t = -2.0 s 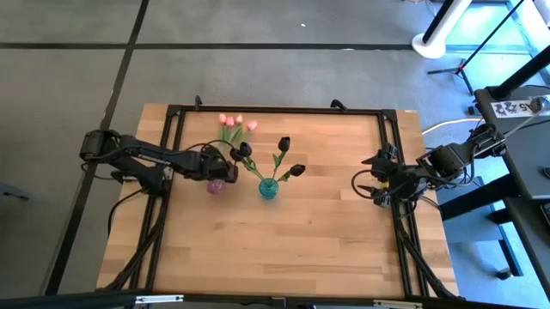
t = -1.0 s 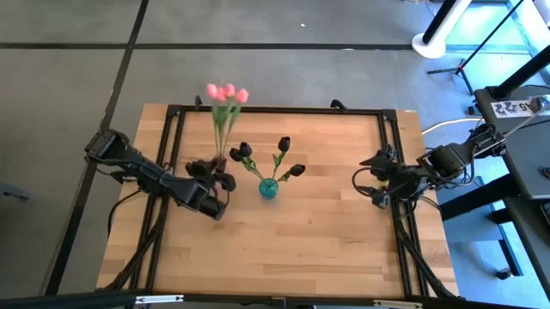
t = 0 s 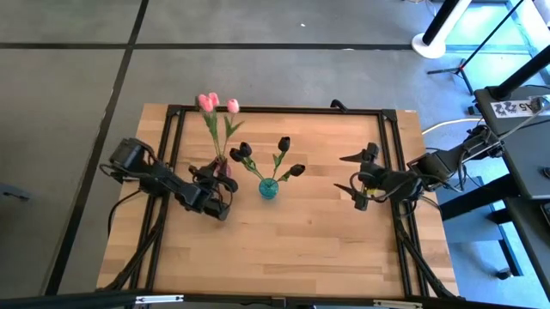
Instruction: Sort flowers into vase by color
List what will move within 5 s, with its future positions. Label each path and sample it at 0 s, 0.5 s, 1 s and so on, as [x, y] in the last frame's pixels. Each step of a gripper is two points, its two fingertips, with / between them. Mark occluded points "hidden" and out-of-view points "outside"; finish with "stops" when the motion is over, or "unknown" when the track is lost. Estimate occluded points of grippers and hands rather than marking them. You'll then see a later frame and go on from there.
pink tulip bouquet: [217, 120] [225, 140] [209, 153] [206, 152] [205, 152] [205, 152] [205, 148] [204, 147] [204, 148] [202, 146] [200, 143]
pink glass vase: [223, 170] [225, 182] [225, 183] [223, 183] [223, 183] [222, 183] [219, 182] [218, 181] [218, 181] [216, 180] [214, 179]
robot's left gripper: [221, 157]/[227, 159] [225, 170]/[231, 173] [224, 172]/[232, 178] [222, 172]/[230, 178] [222, 173]/[230, 180] [221, 170]/[231, 178] [216, 169]/[225, 178] [214, 171]/[224, 180] [214, 172]/[223, 182] [209, 173]/[218, 182] [208, 174]/[216, 184]
robot's right gripper: [334, 184]/[340, 160] [328, 189]/[333, 165] stops

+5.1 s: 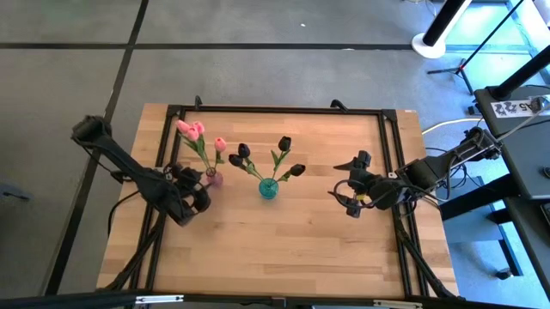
robot's left gripper: [205, 174]/[213, 184] [204, 198]/[206, 203] [210, 207]/[210, 207] [208, 212]/[208, 212] [211, 202]/[211, 202] [214, 197]/[214, 197] stops
robot's right gripper: [328, 192]/[334, 169] [315, 191]/[318, 167] [320, 174]/[322, 158] [331, 177]/[331, 169] [346, 169]/[346, 169] stops

